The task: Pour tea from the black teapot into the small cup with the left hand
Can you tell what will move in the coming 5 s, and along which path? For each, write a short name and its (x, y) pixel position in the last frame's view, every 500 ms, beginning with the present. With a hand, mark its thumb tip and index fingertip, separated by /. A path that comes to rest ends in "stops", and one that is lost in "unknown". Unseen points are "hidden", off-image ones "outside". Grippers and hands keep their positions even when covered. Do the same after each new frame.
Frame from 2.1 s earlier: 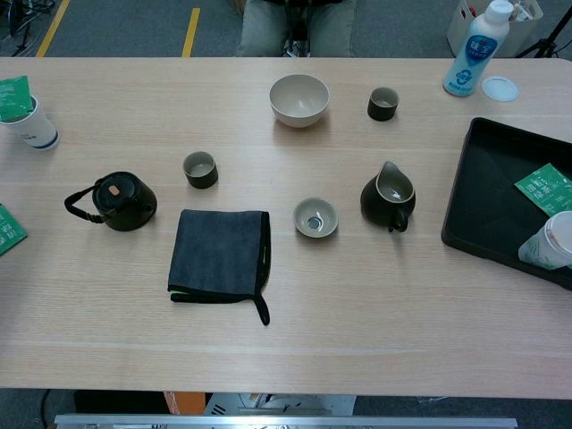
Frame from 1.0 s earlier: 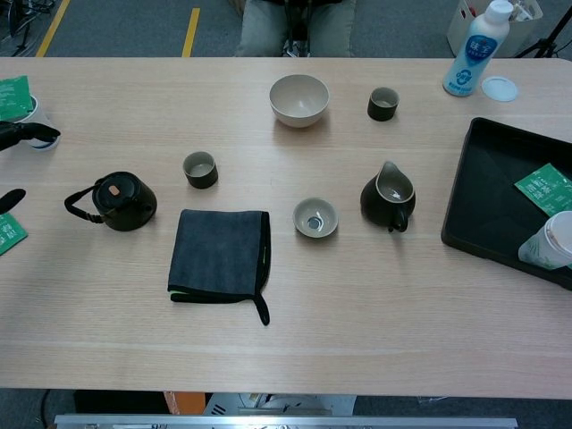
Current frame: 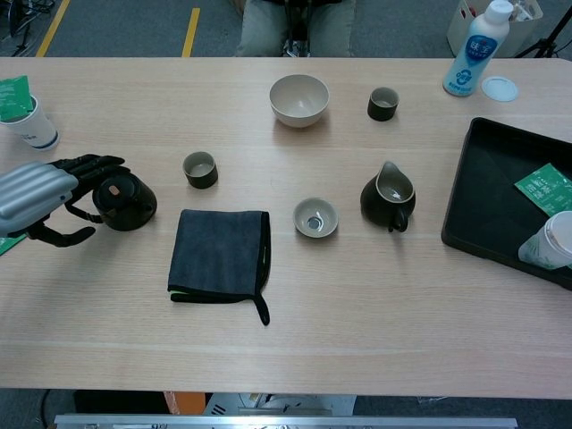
left robot hand: (94, 230)/(130, 171) (102, 215)/(135, 160) (116, 193)/(152, 133) (124, 187)/(155, 139) (126, 187)/(155, 153) (126, 180)/(162, 146) (139, 160)/(155, 147) (155, 154)/(145, 159) (157, 157)/(135, 164) (158, 159)/(134, 167) (157, 162)/(130, 169)

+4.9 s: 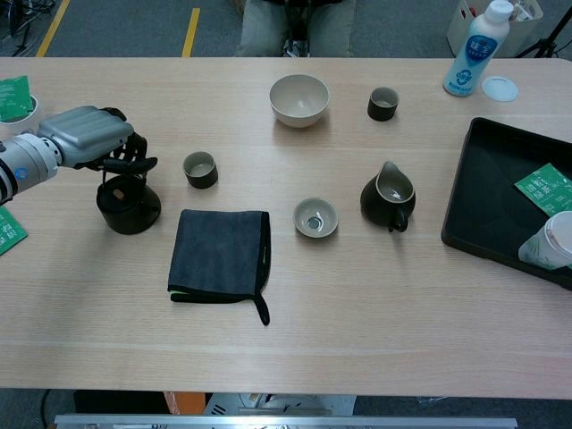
black teapot: (129, 199) (129, 202) (125, 210) (125, 210) (121, 215) (119, 217) (118, 213) (116, 201) (115, 182) (115, 168) (133, 156)
left robot hand: (157, 160)/(131, 168) (156, 171)/(126, 174) (159, 180)/(127, 182) (162, 179)/(129, 181) (157, 184)/(121, 187) (150, 188)/(114, 190) (145, 184)/(109, 186) (143, 174)/(106, 175) (140, 155)/(103, 156) (138, 139)/(104, 140) (152, 124)/(122, 129)

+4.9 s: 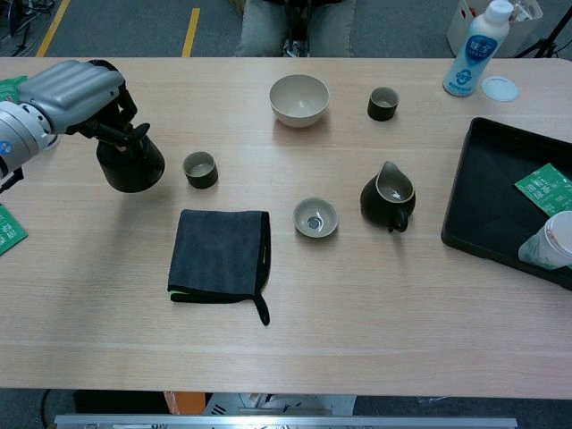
black teapot: (130, 157) (144, 152) (154, 144) (156, 137) (160, 137) (159, 130) (160, 129) (160, 127) (160, 127) (160, 131) (153, 135)
left robot hand: (148, 125)/(118, 130) (168, 119)/(138, 124) (183, 114)/(154, 118) (187, 106)/(158, 111) (189, 107)/(162, 112) (189, 109)/(165, 113) (192, 110)/(168, 114) (192, 109)/(168, 114) (193, 110)/(169, 114) (192, 110)/(167, 114) (179, 107)/(154, 112)

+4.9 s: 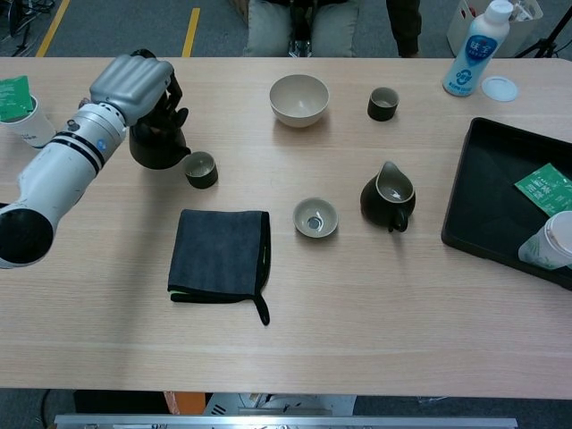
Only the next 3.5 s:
black teapot: (158, 136) (134, 132) (99, 158) (92, 179) (95, 187) stops
left robot hand: (186, 109)/(161, 114) (152, 97)/(128, 104) (116, 125)/(91, 133) (106, 148)/(81, 155) (107, 156)/(88, 164) (102, 132)/(95, 148) (53, 117)/(62, 106) (0, 132)/(4, 96)

